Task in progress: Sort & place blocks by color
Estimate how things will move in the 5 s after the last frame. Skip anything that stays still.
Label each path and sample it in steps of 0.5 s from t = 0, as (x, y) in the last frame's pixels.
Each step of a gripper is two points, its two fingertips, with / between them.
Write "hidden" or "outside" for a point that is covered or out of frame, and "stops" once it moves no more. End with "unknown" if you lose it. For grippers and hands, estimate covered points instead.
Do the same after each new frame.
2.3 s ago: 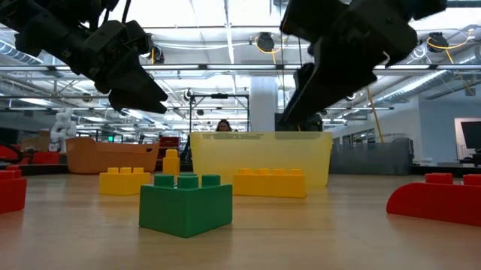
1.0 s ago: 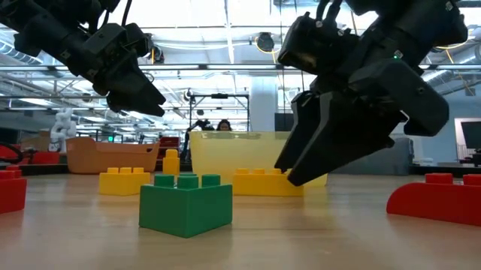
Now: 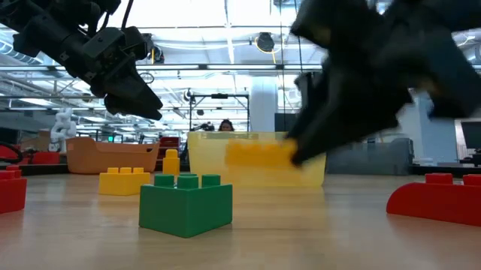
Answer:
long yellow block: (260, 154) (258, 161) (255, 169) stops
robot's left gripper: (162, 117)/(163, 107) (163, 115)/(164, 104) (160, 118)/(161, 107) (166, 133)/(168, 125) (168, 134)/(171, 126) (179, 146)/(186, 141) (195, 138)/(202, 134) (193, 140)/(201, 137) (183, 150)/(189, 148) (150, 138)/(146, 125) (144, 118)/(124, 107)
robot's right gripper: (299, 148)/(290, 144) (289, 99)/(287, 96) (290, 122)/(289, 118) (298, 110)/(297, 104) (336, 138)/(334, 132) (332, 143)/(331, 137) (334, 141)/(332, 135) (330, 135)/(327, 132) (340, 144)/(336, 140) (349, 152)/(346, 141) (340, 146)/(342, 134)

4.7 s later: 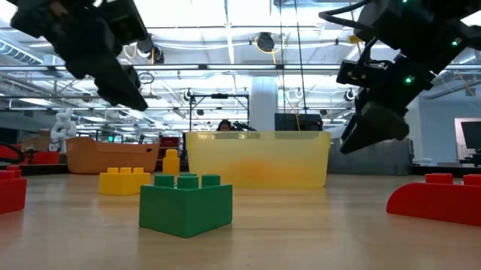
square yellow block: (125, 181) (125, 181) (125, 181) (136, 169) (148, 157) (194, 106) (221, 111) (224, 163) (223, 175) stops
robot's left gripper: (146, 108)/(132, 90) (140, 134)/(118, 126) (152, 153)/(119, 145) (150, 183)/(119, 186) (150, 176)/(139, 176) (200, 96)/(199, 94) (230, 117)/(232, 114) (224, 123)/(228, 118) (172, 117)/(174, 112) (76, 135)/(71, 134) outside

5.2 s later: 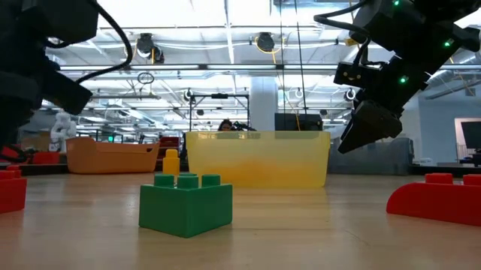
small red block: (6, 178) (6, 178) (99, 161) (158, 163) (161, 170) (167, 168) (171, 167) (162, 146) (141, 126) hidden hidden
robot's left gripper: outside outside (117, 155)/(120, 156) (153, 122)/(157, 123) (160, 139)/(162, 139) (151, 167)/(152, 173) (156, 169)/(158, 171) (145, 143)/(149, 146) (117, 131)/(123, 133) (118, 129)/(132, 135) (161, 127)/(170, 132)

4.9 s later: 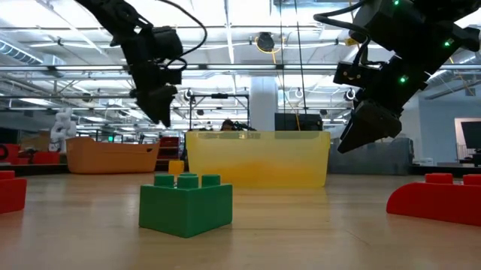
robot's left gripper: (159, 125)/(169, 128) (169, 145)/(170, 158) (175, 142)/(176, 155) (178, 148)/(174, 165) (179, 147)/(177, 164) (177, 154)/(177, 158) (180, 156)/(180, 156) (176, 155)/(177, 163) (179, 149)/(180, 158) (180, 151)/(182, 155) (182, 141)/(189, 142)

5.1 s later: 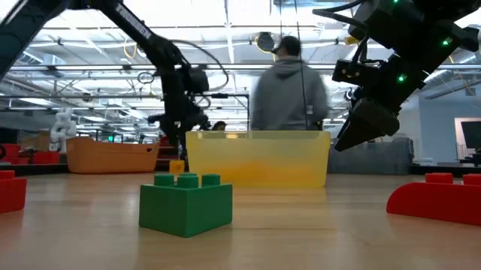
narrow yellow block: (177, 168) (176, 168) (176, 168) (176, 168) (178, 168) (194, 148) (220, 115) (240, 95) (239, 146) (238, 159) (238, 159)
robot's left gripper: (176, 150)/(184, 151) (179, 150)/(187, 150) (177, 151)/(188, 151) (168, 164)/(188, 165) (175, 166)/(188, 167) (180, 162)/(188, 162) (212, 119)/(218, 116) (241, 93)/(246, 88) (245, 123)/(252, 119) (272, 78)/(281, 70) (304, 36)/(314, 22)
robot's right gripper: (337, 144)/(339, 134) (336, 143)/(337, 133) (337, 146)/(338, 136) (337, 146)/(338, 136) (337, 146)/(338, 136) (338, 146)/(339, 136) (341, 146)/(342, 134) (344, 141)/(345, 131) (342, 115)/(345, 110) (355, 139)/(358, 132) (351, 116)/(353, 117)

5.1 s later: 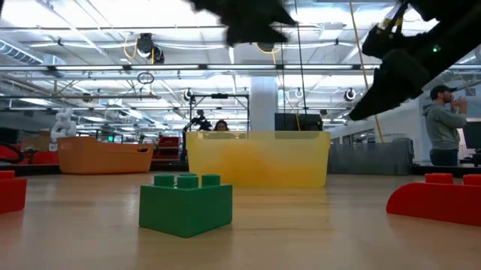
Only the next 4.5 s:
robot's left gripper: (288, 37)/(297, 22) (201, 50)/(201, 34) (182, 68)/(179, 53) (177, 72)/(172, 59) (175, 78)/(171, 65) (175, 78)/(171, 64) (174, 80)/(170, 67) (172, 84)/(168, 71) (168, 91)/(165, 79) (163, 110)/(168, 103)
robot's right gripper: (350, 112)/(352, 113) (307, 99)/(312, 99) (267, 118)/(272, 116) (252, 134)/(258, 131) (257, 162)/(261, 157) (252, 162)/(257, 157) (250, 167)/(255, 162) (252, 167)/(255, 165) (268, 167)/(268, 167) (236, 131)/(239, 131)

